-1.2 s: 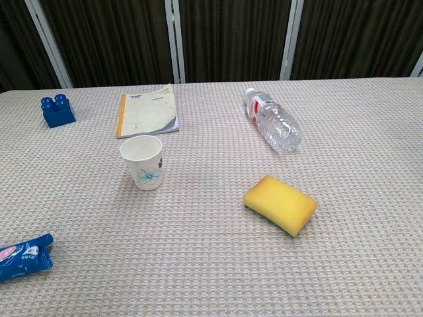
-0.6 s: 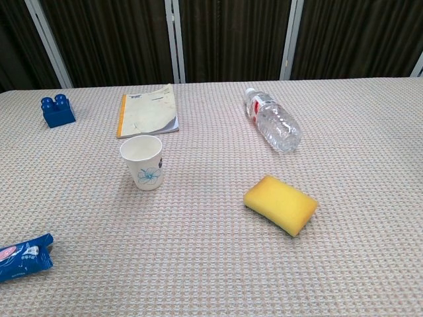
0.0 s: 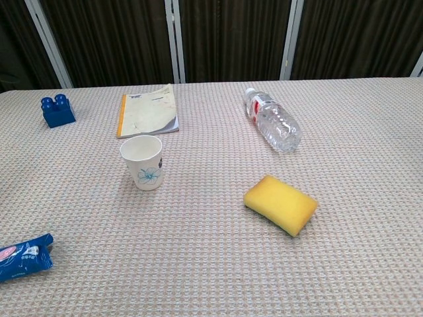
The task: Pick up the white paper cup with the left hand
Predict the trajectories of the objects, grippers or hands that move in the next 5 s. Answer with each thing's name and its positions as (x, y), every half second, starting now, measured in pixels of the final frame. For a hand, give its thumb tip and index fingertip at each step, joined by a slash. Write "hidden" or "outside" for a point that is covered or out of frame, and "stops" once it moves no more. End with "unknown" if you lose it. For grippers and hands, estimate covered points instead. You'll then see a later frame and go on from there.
white paper cup with blue flower: (144, 162) (144, 162) (143, 164) (148, 161) (126, 178) (111, 180) (110, 181) (112, 181) (119, 175) (123, 169) (121, 186)
five-fingered robot hand: outside (107, 160)/(132, 111) (135, 173)/(151, 136) (143, 169)/(149, 134) (114, 185)/(120, 146) (98, 189)/(116, 142) (107, 192)/(128, 157) (115, 198)/(132, 166) (128, 188)/(134, 155) (135, 177)/(130, 141) (128, 195)/(124, 158)

